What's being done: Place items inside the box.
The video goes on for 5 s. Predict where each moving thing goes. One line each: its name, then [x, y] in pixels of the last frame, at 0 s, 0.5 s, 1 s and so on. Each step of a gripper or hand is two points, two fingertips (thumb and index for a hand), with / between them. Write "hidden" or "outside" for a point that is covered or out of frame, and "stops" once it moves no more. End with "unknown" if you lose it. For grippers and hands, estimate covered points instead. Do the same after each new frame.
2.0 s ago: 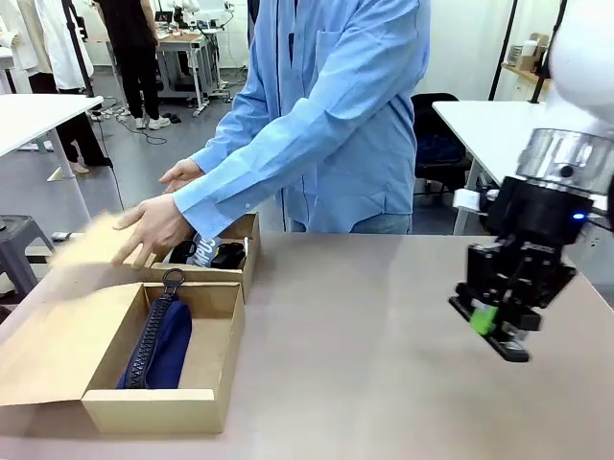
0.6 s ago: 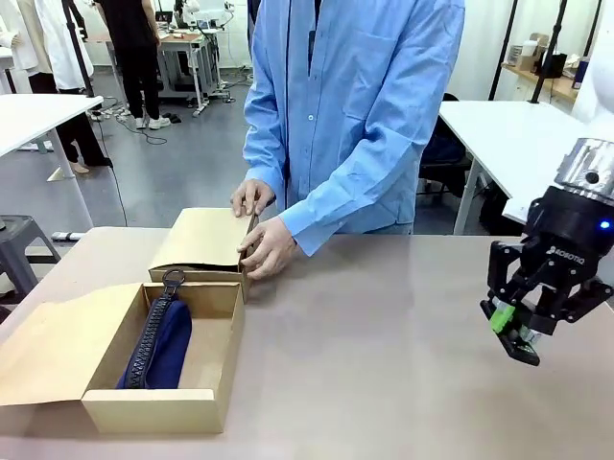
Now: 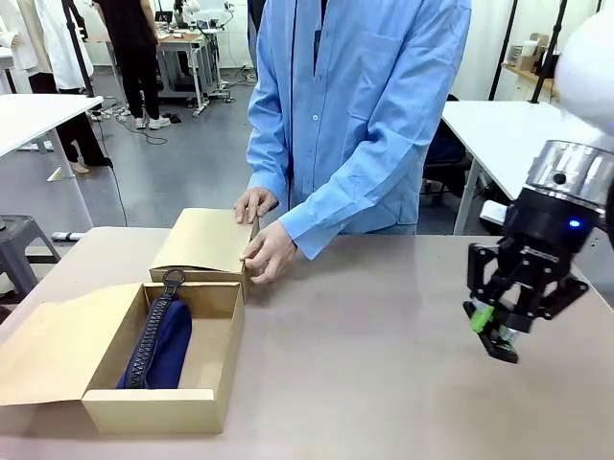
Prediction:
black stapler: [493, 331] [337, 308] [234, 308] [215, 310] [222, 320] [193, 314] [178, 315] [197, 360] [202, 361] stops
hand on the right: [241, 257]/[246, 264] [344, 243]/[350, 258] outside outside outside outside outside outside outside outside outside
robot's right gripper: [499, 338]/[472, 328] [337, 306]/[315, 297] [226, 320]/[202, 313] [229, 316]/[205, 310] [238, 331]/[214, 332] [204, 323]/[181, 326] [196, 322]/[173, 324] [204, 319]/[166, 322] [213, 309]/[154, 313] [268, 268]/[212, 264] [395, 290]/[357, 260]

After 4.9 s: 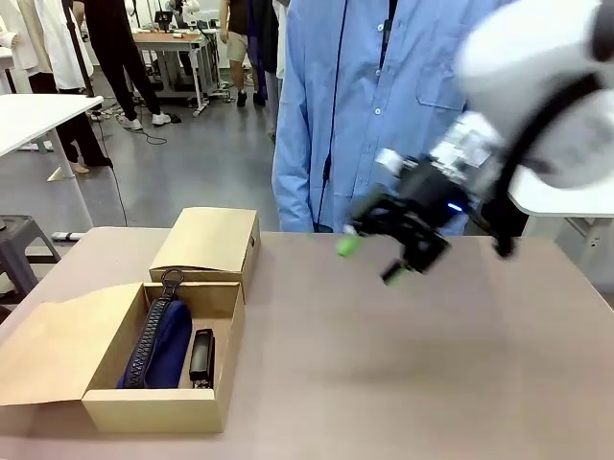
robot's left gripper: outside outside outside outside outside outside outside outside/[40, 217] outside/[12, 209] stops
robot's right gripper: [371, 275]/[329, 249] [454, 299]/[434, 253] [478, 274]/[472, 222] [478, 282]/[473, 233] stops

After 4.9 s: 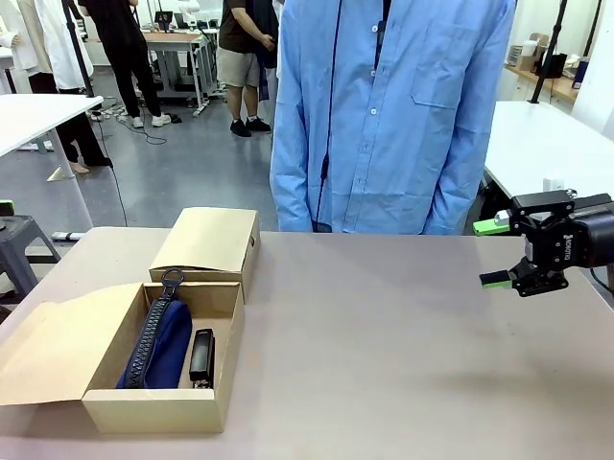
black stapler: [202, 361] [202, 361] [202, 361] [202, 361] [207, 361] [217, 361] [228, 361] [230, 361] [230, 361] [230, 361] hidden
cardboard box with hinged lid: [123, 356] [123, 356] [123, 356] [123, 356] [126, 356] [134, 356] [141, 355] [142, 342] [144, 329] [185, 333] [192, 351]
blue zippered pencil case: [157, 341] [157, 341] [157, 341] [157, 341] [161, 341] [171, 341] [183, 341] [186, 341] [186, 341] [186, 341] hidden
robot's left gripper: outside/[11, 209] [1, 267]/[19, 227] outside outside outside outside/[18, 366] outside/[39, 357] [5, 360]/[51, 314] [30, 327]/[69, 276] [124, 299]/[148, 254] [181, 343]/[206, 301]

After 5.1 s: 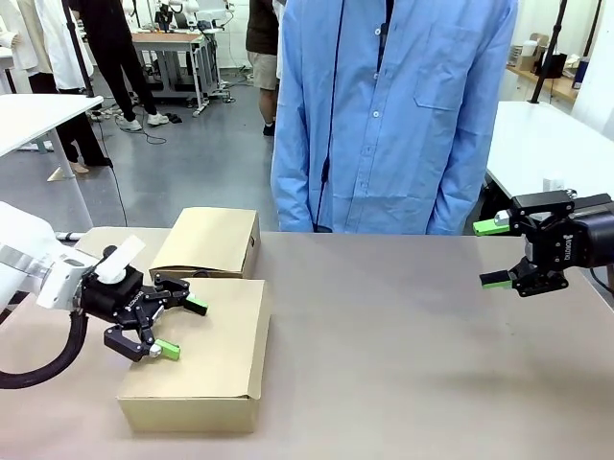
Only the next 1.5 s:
robot's left gripper: [183, 352]/[208, 310] [166, 315]/[185, 274] [56, 268]/[64, 251] [58, 283]/[70, 302]

